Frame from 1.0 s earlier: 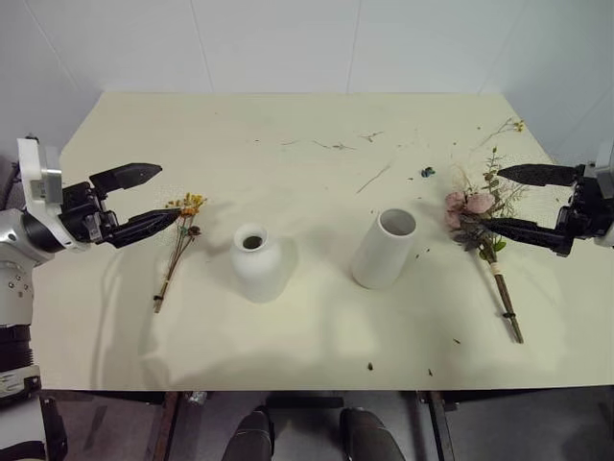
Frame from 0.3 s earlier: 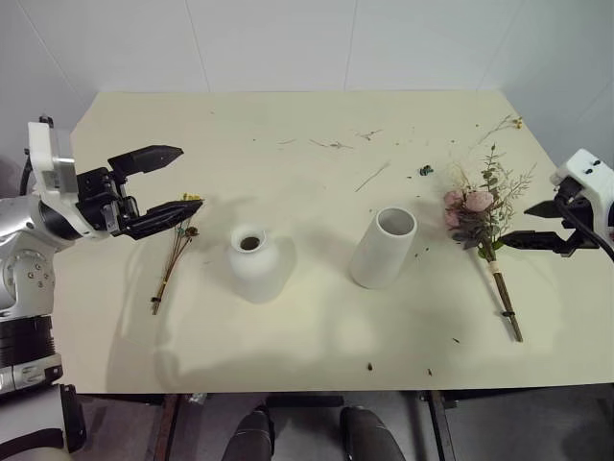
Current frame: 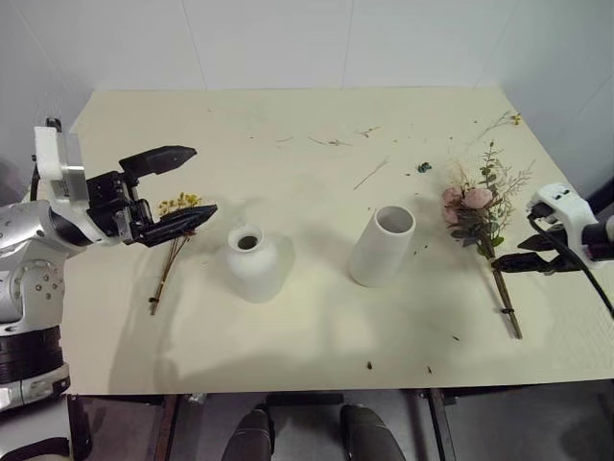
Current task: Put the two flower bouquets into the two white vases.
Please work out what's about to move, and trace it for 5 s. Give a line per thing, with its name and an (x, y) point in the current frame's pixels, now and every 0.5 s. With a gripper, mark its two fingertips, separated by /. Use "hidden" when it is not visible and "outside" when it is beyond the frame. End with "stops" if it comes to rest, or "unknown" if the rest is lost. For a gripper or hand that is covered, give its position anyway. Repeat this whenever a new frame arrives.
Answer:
pink rose bouquet: (486, 226) (498, 189) (526, 96) (494, 43) (480, 53) (461, 61) (421, 116) (397, 123) (400, 123) stops
left gripper: (197, 152)/(218, 206) (207, 146)/(230, 204) (207, 133)/(231, 188) (222, 147)/(238, 197) (237, 163)/(248, 215) (241, 162)/(252, 214) (230, 158)/(243, 208) (172, 180)/(195, 218) (140, 247)/(170, 263) (178, 259)/(187, 265) (168, 261)/(172, 265)
right gripper: (517, 246)/(490, 265) (500, 237)/(493, 243) (518, 164)/(513, 168) (460, 95)/(453, 101) (443, 109)/(436, 115) (426, 117)/(418, 123) (416, 174)/(398, 192) (455, 162)/(430, 204) (429, 167)/(422, 226) (391, 175)/(385, 236) (387, 179)/(380, 240)

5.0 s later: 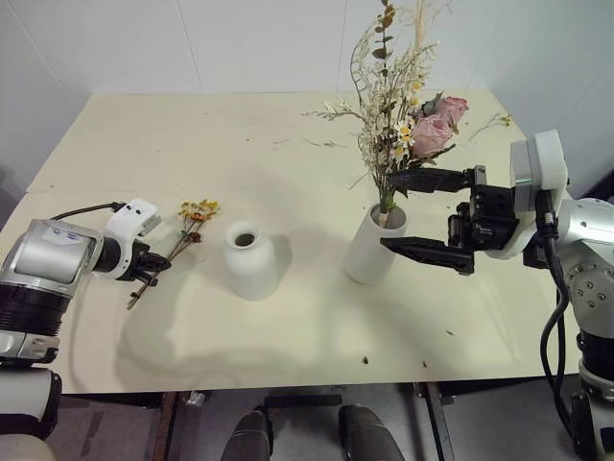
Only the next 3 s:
yellow dried flower bouquet: (180, 246) (204, 192) (233, 130) (245, 117) (245, 152) (245, 186) (246, 200)
left gripper: (168, 261)/(172, 265) (198, 226)/(202, 230) (236, 187)/(240, 192) (246, 174)/(250, 185) (228, 187)/(234, 214) (210, 199)/(218, 243) (188, 207)/(198, 256)
right gripper: (387, 179)/(380, 240) (389, 176)/(380, 237) (391, 173)/(381, 232) (394, 170)/(383, 228) (400, 168)/(387, 225) (406, 165)/(392, 222) (421, 167)/(405, 222)

